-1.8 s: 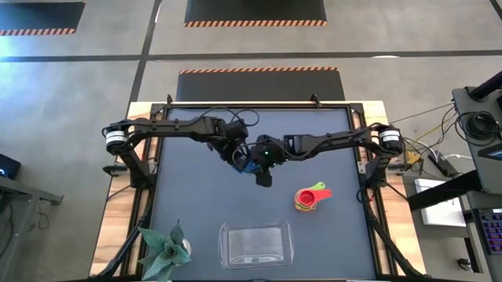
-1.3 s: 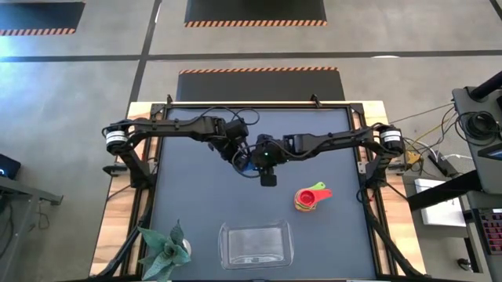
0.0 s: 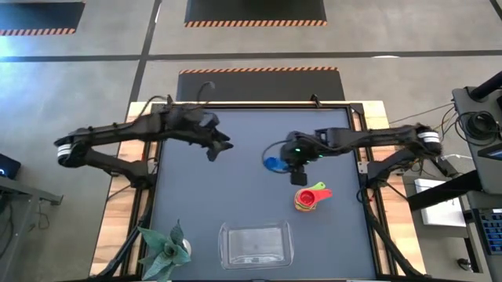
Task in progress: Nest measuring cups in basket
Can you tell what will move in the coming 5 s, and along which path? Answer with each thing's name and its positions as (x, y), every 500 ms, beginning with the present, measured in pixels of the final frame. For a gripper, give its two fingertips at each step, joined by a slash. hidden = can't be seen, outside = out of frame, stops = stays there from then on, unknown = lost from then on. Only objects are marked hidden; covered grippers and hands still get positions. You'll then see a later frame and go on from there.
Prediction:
blue measuring cup: (280, 164) (295, 177) (310, 190) (316, 195) (317, 196) (317, 197) (316, 197) (317, 197) (314, 196) (309, 195) (307, 195)
robot's left gripper: (230, 140)/(233, 145) (218, 142)/(220, 146) stops
robot's right gripper: (282, 168)/(282, 161) (317, 194)/(314, 187) (319, 201)/(315, 192) (319, 202)/(315, 191) (319, 202)/(314, 187) (320, 203)/(314, 186) (319, 204)/(314, 186) (319, 204)/(314, 187) (317, 201)/(313, 189) (316, 199)/(313, 192) (314, 198)/(312, 192)

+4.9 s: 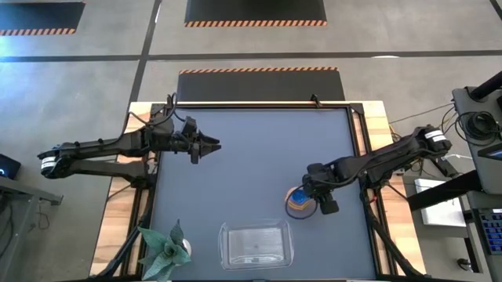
blue measuring cup: (307, 195) (304, 195) (293, 196) (276, 201) (262, 207) (258, 219) (254, 232) (253, 237) (255, 234) stops
stack of multicoloured measuring cups: (303, 197) (301, 197) (289, 199) (272, 204) (257, 210) (255, 222) (252, 235) (251, 240) (252, 236) stops
robot's right gripper: (314, 198)/(312, 192) (313, 198)/(311, 192) (307, 199)/(305, 192) (291, 196)/(290, 189) (271, 213)/(269, 205) (265, 236)/(263, 229) (263, 239)/(261, 233) (266, 239)/(263, 232) (267, 239)/(262, 227) (272, 235)/(267, 224) (270, 231)/(266, 222)

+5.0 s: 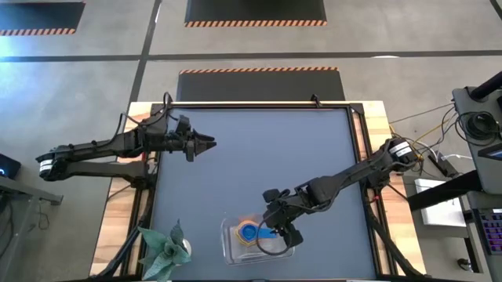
robot's left gripper: (214, 139)/(216, 143) (199, 129)/(198, 132) (168, 127)/(168, 127) (176, 136)/(176, 136) (188, 140)/(188, 140) (195, 143)/(195, 143) (197, 152)/(197, 152) (196, 147)/(196, 147) (197, 149)/(197, 149) stops
robot's right gripper: (270, 231)/(266, 222) (263, 202)/(262, 198) (282, 156)/(282, 156) (297, 149)/(297, 149) (303, 154)/(303, 154) (304, 152)/(304, 152) (305, 157)/(305, 157) (304, 152)/(304, 152) (304, 153)/(304, 153) (302, 163)/(302, 163) (302, 164)/(302, 164)

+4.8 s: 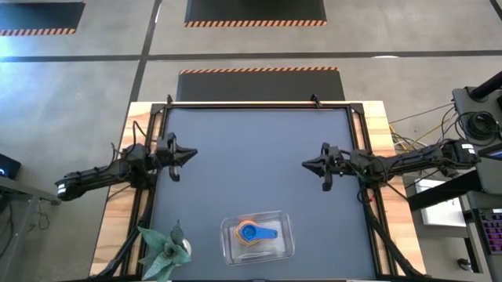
robot's right gripper: (302, 164)/(302, 164) (302, 164)/(302, 164) (302, 164)/(302, 164) (302, 164)/(302, 164) (302, 164)/(302, 164) (302, 164)/(302, 164) (302, 164)/(302, 164) (303, 164)/(303, 164) (313, 163)/(313, 163) stops

